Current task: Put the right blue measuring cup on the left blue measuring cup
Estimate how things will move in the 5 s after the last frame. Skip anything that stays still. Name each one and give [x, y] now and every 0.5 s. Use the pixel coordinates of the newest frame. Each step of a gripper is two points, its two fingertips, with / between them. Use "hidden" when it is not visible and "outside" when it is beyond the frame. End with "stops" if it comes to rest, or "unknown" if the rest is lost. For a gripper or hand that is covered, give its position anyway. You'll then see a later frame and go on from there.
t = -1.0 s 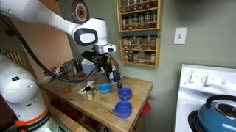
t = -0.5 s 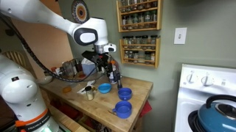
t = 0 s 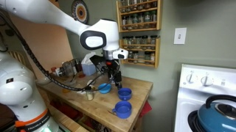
dark blue measuring cup: [123, 110] [123, 110] [123, 110] [123, 110] [123, 110] [123, 110] [123, 110] [125, 109] [124, 104] [114, 87] [114, 83]
gripper: [117, 85]/[110, 78] [121, 104]/[117, 94] [119, 108]/[118, 98] [112, 115]/[113, 104] [114, 117]/[117, 104] [119, 120]/[121, 110] [123, 116]/[124, 113] [125, 115]/[125, 115] [127, 107]/[127, 107] [118, 88]/[118, 87] [118, 86]/[118, 85]

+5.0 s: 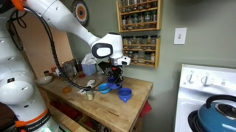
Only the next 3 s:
dark blue measuring cup: [114, 83] [121, 84] [123, 85] [124, 87] [125, 91] [125, 92] [124, 93]
gripper: [118, 86]/[118, 85] [127, 86]/[127, 86] [126, 87]/[126, 86] [128, 89]/[128, 89] [129, 91]/[129, 91] [128, 92]/[128, 92] [129, 93]/[127, 91]

